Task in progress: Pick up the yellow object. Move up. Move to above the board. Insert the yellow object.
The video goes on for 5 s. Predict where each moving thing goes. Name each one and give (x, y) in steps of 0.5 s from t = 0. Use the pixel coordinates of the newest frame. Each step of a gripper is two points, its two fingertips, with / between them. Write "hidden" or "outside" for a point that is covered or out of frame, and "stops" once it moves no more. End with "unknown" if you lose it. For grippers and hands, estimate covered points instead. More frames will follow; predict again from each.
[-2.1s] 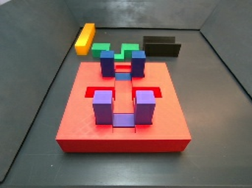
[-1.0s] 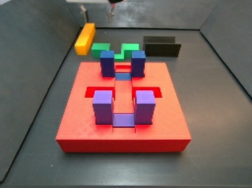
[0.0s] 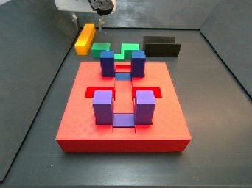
long yellow bar: (85, 38) (85, 38) (85, 38) (85, 38) (85, 38) (84, 38) (83, 37) (83, 32) (83, 25) (82, 21) hidden
gripper: (100, 30)/(79, 29) (97, 35)/(76, 33) (96, 37)/(76, 34) (96, 38)/(75, 36) (95, 40)/(75, 38) (89, 39)/(80, 38) (89, 38)/(80, 37) (90, 37)/(81, 36) (88, 28)/(78, 28) (85, 3)/(74, 2) outside

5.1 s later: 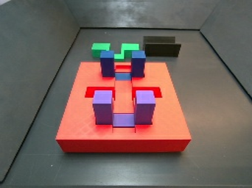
long yellow bar: hidden hidden hidden hidden (135, 2) (139, 20) (136, 46) (130, 59) (123, 64) (120, 68) (122, 69)
gripper: outside outside outside outside outside (150, 14)/(127, 13) (144, 48)/(124, 48) (139, 58)/(120, 57) (131, 62)/(112, 62) (129, 64)/(110, 64) (132, 65)/(113, 65)

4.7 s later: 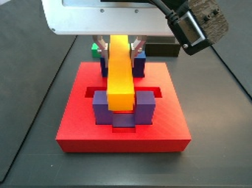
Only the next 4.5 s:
long yellow bar: (120, 69) (124, 69) (124, 72) (124, 74) (124, 77) (124, 85) (124, 91) (124, 94) (124, 95) (124, 96)
gripper: (129, 64)/(110, 64) (132, 65)/(113, 65) (133, 66)/(114, 66) (135, 66)/(116, 66) (132, 72)/(114, 72) (131, 80)/(114, 80) (131, 85)/(114, 85) (132, 88)/(115, 88) (132, 90)/(115, 89) (133, 92)/(116, 91)

